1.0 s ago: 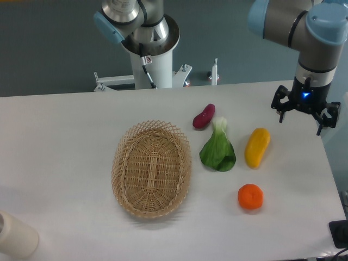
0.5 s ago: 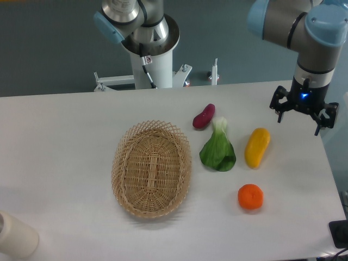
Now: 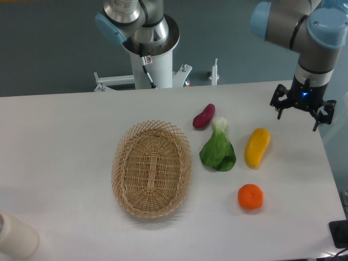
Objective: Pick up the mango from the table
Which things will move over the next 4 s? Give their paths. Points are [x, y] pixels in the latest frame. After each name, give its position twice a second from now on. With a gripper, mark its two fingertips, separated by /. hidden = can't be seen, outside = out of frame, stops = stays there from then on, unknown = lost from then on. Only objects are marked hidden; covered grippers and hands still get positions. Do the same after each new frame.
yellow mango: [257, 147] [257, 147] [257, 147] [257, 147] [262, 148] [275, 148] [289, 148] [287, 150] [263, 150]
gripper: [312, 128]/[280, 117] [298, 133]/[269, 124] [277, 140]/[250, 129] [272, 141]/[247, 130] [270, 144]/[248, 134] [269, 143]/[254, 138] [303, 142]/[287, 137] [297, 142]/[280, 138] [272, 143]/[256, 138]

